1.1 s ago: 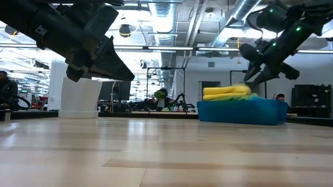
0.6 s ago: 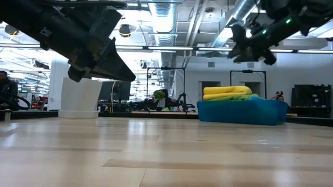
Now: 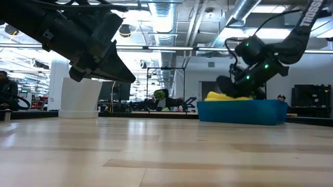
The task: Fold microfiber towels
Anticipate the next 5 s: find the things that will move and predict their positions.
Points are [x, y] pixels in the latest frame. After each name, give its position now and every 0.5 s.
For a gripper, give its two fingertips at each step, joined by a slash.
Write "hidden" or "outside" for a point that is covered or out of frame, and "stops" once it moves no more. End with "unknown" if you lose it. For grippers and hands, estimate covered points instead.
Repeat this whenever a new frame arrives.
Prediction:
robot's left gripper: [134, 81]/[134, 81] [134, 81]/[134, 81] [134, 80]/[134, 80] [137, 68]/[137, 68] [131, 9]/[131, 9] [111, 55]/[111, 55] [100, 45]/[100, 45] [91, 55]/[91, 55] stops
robot's right gripper: [224, 103]/[224, 103] [220, 80]/[220, 80] [214, 99]/[214, 99] [213, 72]/[214, 72] [237, 26]/[237, 26] [244, 52]/[244, 53] [245, 55]/[245, 55] [245, 64]/[245, 65] [246, 71]/[246, 71] stops

